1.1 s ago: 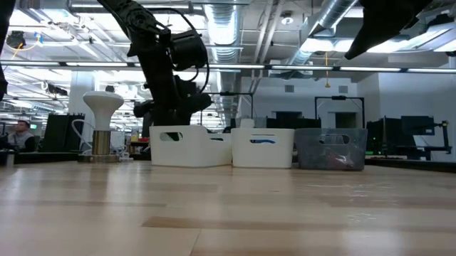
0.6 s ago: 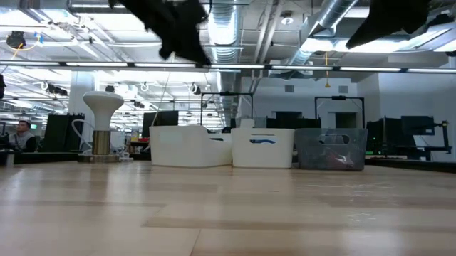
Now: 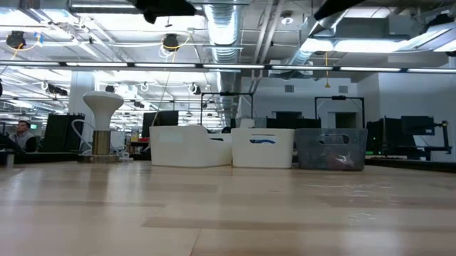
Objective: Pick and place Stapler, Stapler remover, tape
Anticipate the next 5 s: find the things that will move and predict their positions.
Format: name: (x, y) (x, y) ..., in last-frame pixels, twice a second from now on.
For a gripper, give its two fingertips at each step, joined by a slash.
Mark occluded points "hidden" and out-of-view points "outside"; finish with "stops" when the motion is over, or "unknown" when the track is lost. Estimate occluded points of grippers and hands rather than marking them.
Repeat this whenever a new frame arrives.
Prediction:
robot's left gripper: (197, 12)/(197, 12) outside (131, 1)/(131, 1) outside outside (128, 5)/(128, 5) outside outside (109, 14)/(109, 14) (113, 33)/(113, 33) (117, 41)/(117, 41)
robot's right gripper: (318, 21)/(318, 21) (304, 24)/(304, 24) (334, 20)/(334, 20) (349, 27)/(349, 27) (364, 29)/(364, 29) (364, 33)/(364, 33) (364, 33)/(364, 33) (365, 32)/(365, 32) (363, 47)/(363, 47) (359, 60)/(359, 60) (358, 62)/(358, 62)

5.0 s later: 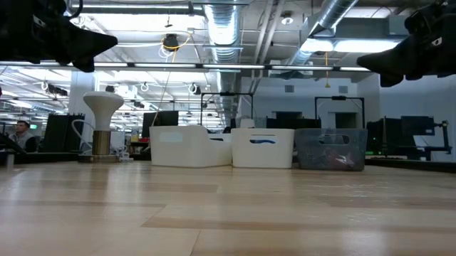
robot's left gripper: (117, 41)/(117, 41) (117, 42)/(117, 42) (117, 42)/(117, 42) (117, 42)/(117, 41) (116, 39)/(116, 39) (87, 25)/(87, 25) (91, 31)/(91, 31) stops
robot's right gripper: (358, 62)/(358, 62) (356, 72)/(356, 72) (371, 63)/(371, 63) (380, 59)/(380, 59) stops

